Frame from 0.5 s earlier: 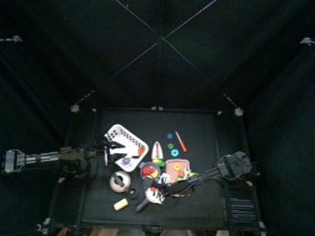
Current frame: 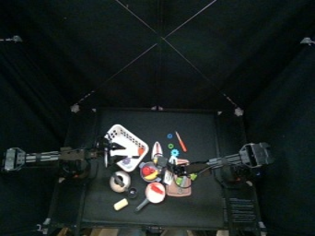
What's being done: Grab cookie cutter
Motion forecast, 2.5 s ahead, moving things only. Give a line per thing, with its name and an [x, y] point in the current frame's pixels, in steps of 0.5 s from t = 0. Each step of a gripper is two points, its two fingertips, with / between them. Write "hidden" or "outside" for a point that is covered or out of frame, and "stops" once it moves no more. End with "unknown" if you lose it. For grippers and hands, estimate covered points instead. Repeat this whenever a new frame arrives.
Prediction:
robot's left gripper: [126, 148]/[127, 159] [134, 169]/[132, 180] [134, 178]/[133, 190] [135, 185]/[134, 197] [136, 189]/[134, 201] [135, 189]/[134, 199]
robot's right gripper: [156, 176]/[159, 166] [164, 170]/[163, 159] [166, 173]/[163, 161] stops

